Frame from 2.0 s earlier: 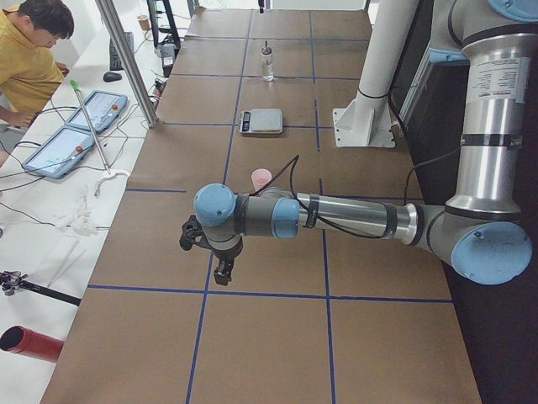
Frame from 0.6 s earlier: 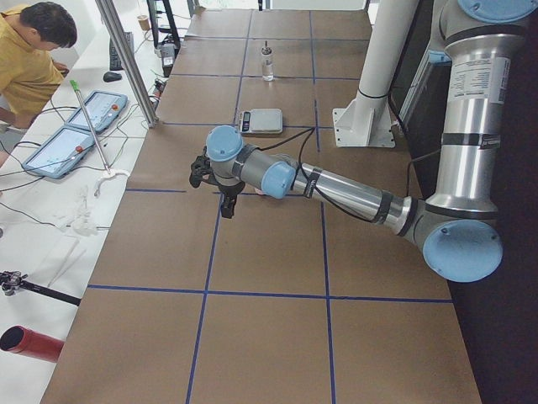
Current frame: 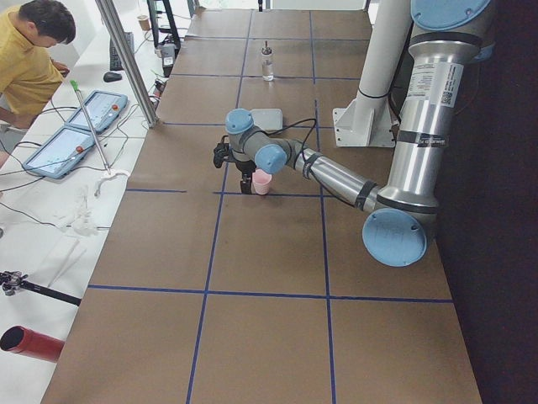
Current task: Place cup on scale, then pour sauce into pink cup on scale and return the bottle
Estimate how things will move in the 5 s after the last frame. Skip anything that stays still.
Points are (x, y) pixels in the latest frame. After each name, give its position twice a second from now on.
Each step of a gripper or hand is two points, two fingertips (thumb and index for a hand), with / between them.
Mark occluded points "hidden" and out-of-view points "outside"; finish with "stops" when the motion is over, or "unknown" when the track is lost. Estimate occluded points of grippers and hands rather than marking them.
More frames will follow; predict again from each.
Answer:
pink cup: (261, 182) (261, 182) (261, 182) (260, 180) (259, 177) (260, 153) (265, 128) (269, 110) (269, 108) (267, 109) (265, 110)
person's left hand: (64, 72)/(69, 71) (66, 69)/(71, 70) (68, 66)/(74, 69) (51, 63)/(58, 65) (35, 56)/(45, 57) (34, 56)/(43, 56) (34, 56)/(41, 55) (30, 54)/(38, 52) (27, 55)/(37, 52) (32, 59)/(42, 57) (36, 63)/(46, 62)
person's right hand: (34, 117)/(32, 124) (37, 114)/(37, 119) (39, 110)/(41, 115) (38, 95)/(42, 99) (36, 75)/(42, 78) (26, 74)/(31, 77) (15, 72)/(21, 74) (8, 72)/(14, 72) (6, 71)/(12, 72) (4, 71)/(10, 72) (3, 71)/(8, 72)
robot's left gripper: (249, 193)/(253, 173) (257, 192)/(261, 174) (258, 194)/(261, 177) (259, 192)/(262, 181) (259, 183)/(259, 182) (252, 143)/(252, 142) (267, 116)/(267, 116) (272, 115)/(272, 114) (270, 112)/(269, 112) stops

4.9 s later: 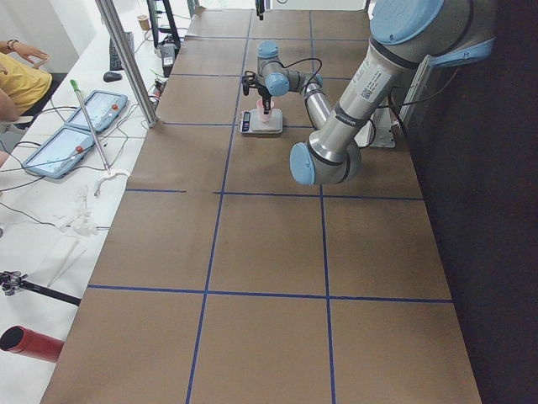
robot's left gripper: (267, 114)/(267, 113) (266, 111)/(266, 106) (258, 103)/(258, 97) (255, 102)/(254, 96) (253, 101)/(252, 94) (250, 101)/(249, 94) (247, 104)/(246, 97) stops
robot's right gripper: (263, 22)/(261, 18) (264, 25)/(260, 21) (269, 31)/(267, 28) (279, 43)/(278, 41) (283, 61)/(281, 54) (282, 66)/(281, 58) (280, 65)/(281, 58) (278, 65)/(279, 56) (277, 69)/(277, 59) stops

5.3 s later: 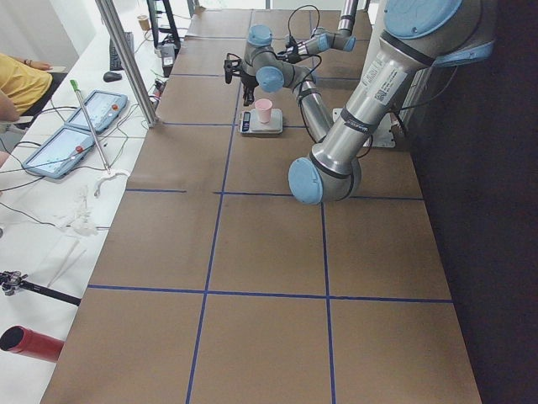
robot's left gripper: (247, 106)/(246, 99) (247, 105)/(246, 98) (246, 105)/(246, 98) (247, 106)/(246, 99) (247, 107)/(246, 100) (247, 106)/(247, 99) (248, 106)/(247, 99) (244, 111)/(244, 104) (240, 117)/(240, 110) (234, 120)/(235, 113) (234, 121)/(235, 113)
robot's right gripper: (271, 73)/(272, 63) (269, 73)/(270, 63) (266, 71)/(267, 60) (265, 71)/(267, 61) (265, 71)/(266, 62) (264, 70)/(264, 62) (262, 64)/(262, 56) (260, 67)/(259, 57) (262, 75)/(261, 64) (263, 78)/(259, 65) (261, 80)/(256, 68)

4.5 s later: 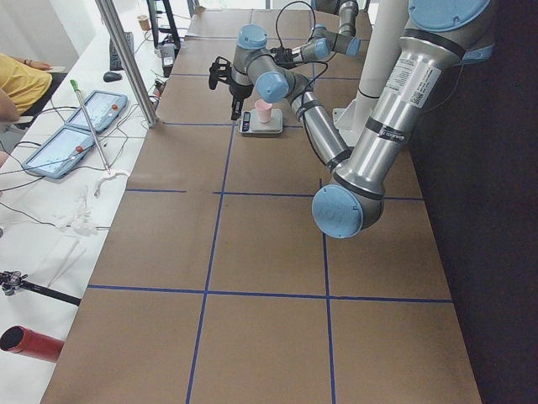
robot's right gripper: (263, 78)/(260, 65) (261, 80)/(257, 67) (258, 84)/(254, 72) (256, 83)/(252, 72) (255, 81)/(251, 72) (255, 79)/(250, 71) (254, 76)/(250, 69) (254, 72)/(249, 64) (254, 70)/(249, 61) (255, 73)/(251, 62) (257, 76)/(254, 63)

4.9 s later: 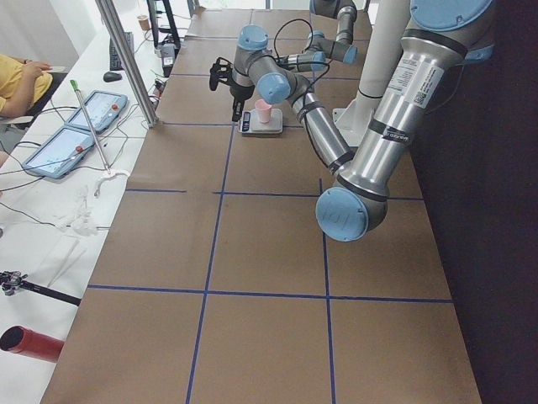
robot's right gripper: (256, 76)/(253, 63) (258, 76)/(256, 62) (259, 75)/(258, 62) (260, 74)/(260, 62) (260, 70)/(262, 61) (260, 69)/(263, 62) (261, 71)/(264, 64) (261, 72)/(264, 65) (262, 73)/(265, 64) (263, 72)/(267, 63) (269, 71)/(272, 62)

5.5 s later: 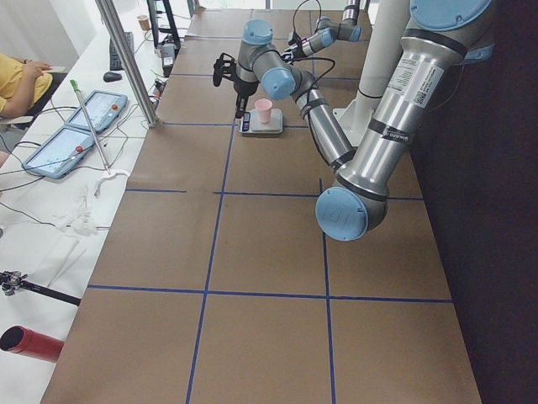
robot's left gripper: (238, 118)/(240, 110) (238, 118)/(239, 110) (238, 120)/(239, 112) (229, 132)/(232, 125) (205, 162)/(211, 155) (176, 218)/(184, 209) (197, 261)/(210, 236) (222, 269)/(232, 241) (232, 285)/(243, 257) (237, 291)/(248, 263) (235, 271)/(246, 243)
robot's right gripper: (278, 71)/(279, 61) (284, 66)/(285, 56) (280, 58)/(280, 48) (268, 45)/(267, 35) (252, 31)/(250, 22) (247, 12)/(243, 3) (252, 1)/outside (254, 0)/outside (256, 0)/outside (259, 1)/outside (263, 3)/outside

